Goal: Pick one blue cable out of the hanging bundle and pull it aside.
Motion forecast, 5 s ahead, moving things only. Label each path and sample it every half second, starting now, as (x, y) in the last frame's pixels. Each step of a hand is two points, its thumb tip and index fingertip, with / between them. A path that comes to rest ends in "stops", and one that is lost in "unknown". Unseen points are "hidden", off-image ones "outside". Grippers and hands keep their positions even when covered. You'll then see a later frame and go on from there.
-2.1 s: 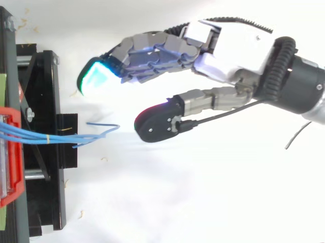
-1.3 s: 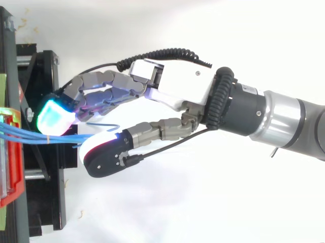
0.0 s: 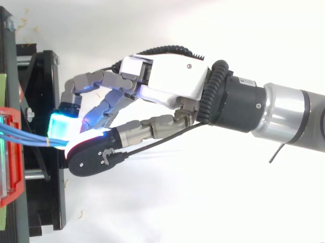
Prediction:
blue cable: (67, 143) (66, 145) (65, 150) (63, 156) (60, 163) (61, 166) (65, 160) (67, 154) (67, 153) (67, 158) (67, 159)
blue cable: (57, 143) (56, 144) (55, 149) (54, 154) (52, 161) (52, 164) (55, 158) (57, 153) (57, 154) (56, 158) (55, 160)
blue cable with yellow band: (49, 144) (48, 146) (47, 150) (46, 155) (44, 161) (45, 165) (48, 161) (48, 157) (48, 156) (47, 159) (46, 161)
robot hand: (67, 157)/(59, 147) (52, 156)/(45, 151) (55, 167)/(45, 155) (54, 172)/(43, 161) (50, 173)/(41, 168) (55, 177)/(50, 170) (64, 171)/(62, 163) (68, 164)/(67, 156) (64, 150)/(69, 153) (59, 136)/(72, 154) (69, 164)/(72, 156)

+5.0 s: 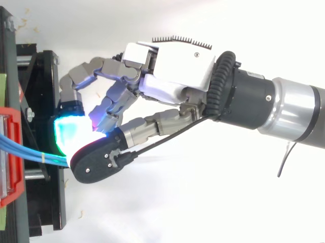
blue cable: (67, 159) (65, 162) (65, 163) (65, 163) (64, 165) (63, 168) (65, 166) (67, 164) (69, 162) (72, 155) (75, 147)
blue cable: (55, 160) (54, 162) (54, 164) (54, 164) (53, 165) (53, 167) (53, 165) (54, 163) (55, 160) (57, 153) (58, 146)
blue cable with yellow band: (46, 161) (45, 163) (44, 164) (44, 164) (44, 165) (43, 166) (44, 165) (45, 162) (46, 160) (47, 157) (48, 154)
robot hand: (69, 164)/(72, 156) (67, 154)/(55, 139) (70, 149)/(57, 129) (69, 169)/(55, 145) (63, 185)/(51, 163) (56, 192)/(49, 173) (56, 192)/(53, 176) (56, 190)/(60, 178) (57, 188)/(66, 179) (61, 180)/(72, 173) (65, 172)/(77, 166)

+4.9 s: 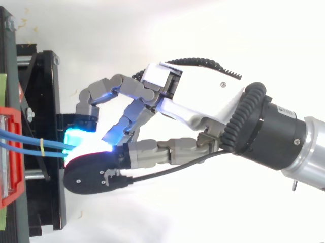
blue cable: (75, 148) (77, 144) (78, 141) (80, 135) (81, 132) (81, 132) (81, 132) (81, 133) (81, 134) (82, 134) (85, 133)
blue cable: (58, 146) (58, 145) (58, 144) (59, 140) (59, 136) (59, 136) (59, 136) stops
blue cable with yellow band: (48, 154) (47, 155) (47, 156) (48, 152) (48, 151) (48, 152) (47, 153) (47, 154) (47, 155) (42, 165) (35, 177)
robot hand: (64, 173)/(77, 167) (65, 168)/(76, 162) (65, 164)/(75, 158) (70, 171)/(83, 154) (73, 175)/(81, 149) (67, 154)/(80, 148) (65, 150)/(80, 149) (67, 156)/(79, 150) (68, 158)/(75, 150) (66, 158)/(73, 151) (64, 155)/(71, 152)

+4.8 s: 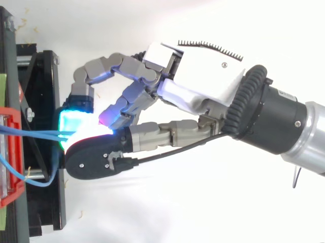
blue cable: (82, 134) (90, 131) (90, 129) (84, 122) (84, 112) (85, 109) (85, 107) (85, 108) (85, 109) (85, 112) (85, 121)
blue cable: (59, 139) (59, 138) (58, 137) (59, 132) (60, 124) (60, 124) (59, 124) (59, 128) (59, 131) (59, 132) (59, 137)
robot hand: (65, 159)/(73, 151) (63, 149)/(68, 152) (61, 143)/(69, 152) (67, 138)/(80, 144) (80, 129)/(92, 132) (87, 129)/(97, 127) (95, 129)/(102, 122) (98, 132)/(103, 123) (98, 131)/(105, 126) (94, 125)/(105, 129) (95, 136)/(103, 141)

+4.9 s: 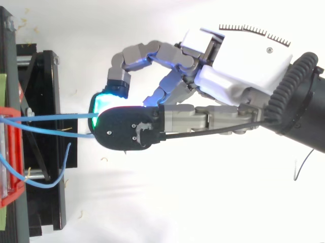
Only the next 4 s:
blue cable: (85, 116) (82, 142) (80, 162) stops
blue cable: (59, 134) (58, 151) (57, 165) stops
robot hand: (93, 129)/(103, 134) (102, 163)/(107, 169) (108, 190)/(110, 197) (109, 189)/(111, 197) stops

